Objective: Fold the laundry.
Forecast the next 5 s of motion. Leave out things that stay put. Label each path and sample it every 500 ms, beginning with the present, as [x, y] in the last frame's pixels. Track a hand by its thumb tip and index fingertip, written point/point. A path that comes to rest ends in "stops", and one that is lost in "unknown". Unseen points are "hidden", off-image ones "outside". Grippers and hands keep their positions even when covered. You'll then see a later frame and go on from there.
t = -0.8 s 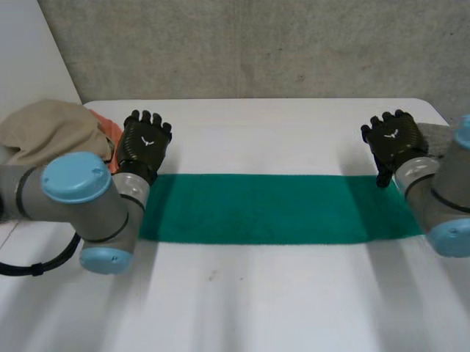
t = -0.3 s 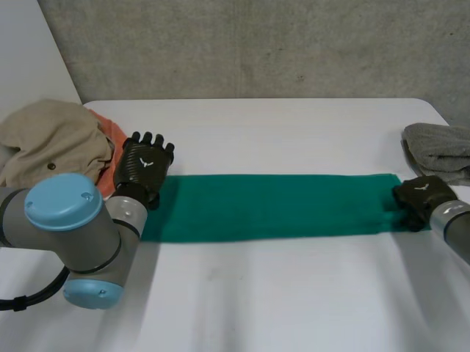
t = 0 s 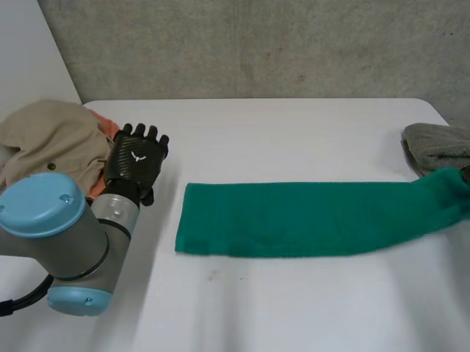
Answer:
green towel: [325, 216] [248, 218] [256, 220] [257, 221] [259, 222] [260, 222] [240, 223] [228, 225] [225, 227] [224, 226] [222, 219]
left black robot hand: [148, 202]/[164, 139] [139, 194]/[153, 126] [211, 213]/[234, 142] [218, 226]/[241, 156] [225, 238]/[249, 171] [197, 242]/[212, 178] [151, 224]/[156, 155] [180, 230]/[190, 159] [189, 260]/[198, 196] [218, 203]/[253, 129] [226, 199]/[265, 121]
right black robot hand: [469, 198]/[463, 175] [220, 241]/[174, 199] [313, 261]/[287, 200] [324, 258]/[299, 206] [336, 254]/[311, 212] [337, 242]/[316, 206] [256, 257]/[220, 216] [237, 249]/[208, 195] [258, 252]/[243, 195] [238, 280]/[209, 219] [229, 261]/[200, 206]

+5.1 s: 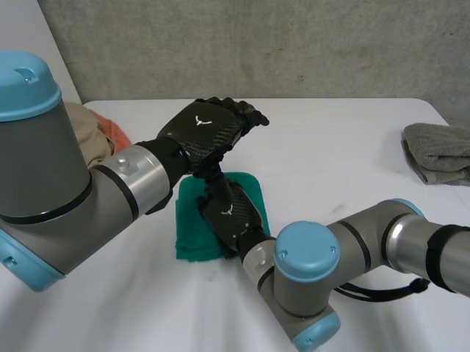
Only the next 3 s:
green towel: [222, 217] [270, 180] [376, 108] [441, 94] [443, 139] stops
left black robot hand: [226, 201]/[266, 122] [217, 196]/[256, 120] [213, 195]/[252, 119] [214, 196]/[252, 121] [184, 193]/[216, 125] [98, 178]/[117, 129] [46, 169]/[57, 131]
right black robot hand: [228, 254]/[200, 202] [288, 192]/[274, 155] [401, 117]/[393, 78] [469, 72]/[464, 31] outside outside [352, 189]/[330, 120]

